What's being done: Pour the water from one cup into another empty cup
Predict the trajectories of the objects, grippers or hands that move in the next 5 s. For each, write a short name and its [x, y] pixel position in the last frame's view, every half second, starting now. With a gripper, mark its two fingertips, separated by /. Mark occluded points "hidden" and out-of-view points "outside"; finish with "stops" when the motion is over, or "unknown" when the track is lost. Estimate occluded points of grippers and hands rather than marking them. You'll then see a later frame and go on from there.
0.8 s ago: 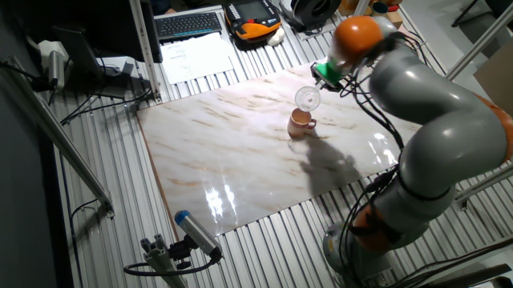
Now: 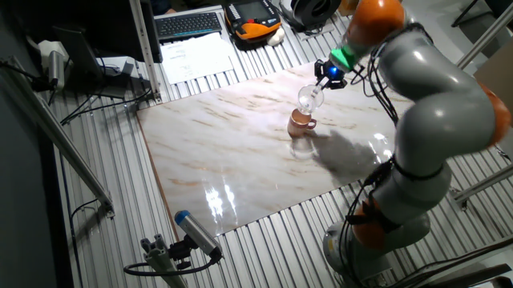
clear glass mug: [310, 99] [314, 99] [317, 98] [314, 99] [307, 103] [298, 108] [290, 113] [283, 119] [279, 124] [277, 127] [276, 132]
gripper: [316, 85]/[320, 88] [319, 85]/[323, 88] [321, 85]/[325, 88] [320, 86]/[323, 89] [311, 91]/[314, 94] [305, 95]/[308, 98] [298, 101]/[301, 105] [292, 108]/[294, 112] [289, 112]/[292, 116] [286, 117]/[288, 121] [286, 121]/[289, 125]

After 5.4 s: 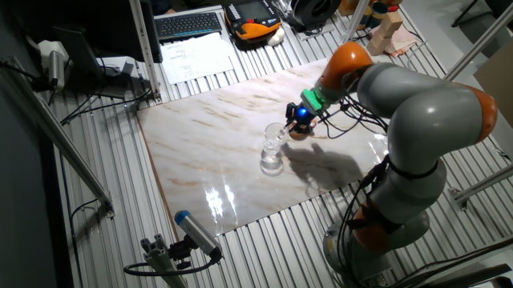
gripper: [285, 127]/[288, 131] [285, 131]/[287, 134] [284, 133]/[287, 136] [285, 133]/[287, 137] [285, 135]/[287, 138] [285, 135]/[287, 138] [285, 134]/[286, 138] [284, 132]/[287, 139] [283, 128]/[289, 138] [284, 122]/[290, 132] [290, 116]/[293, 122]

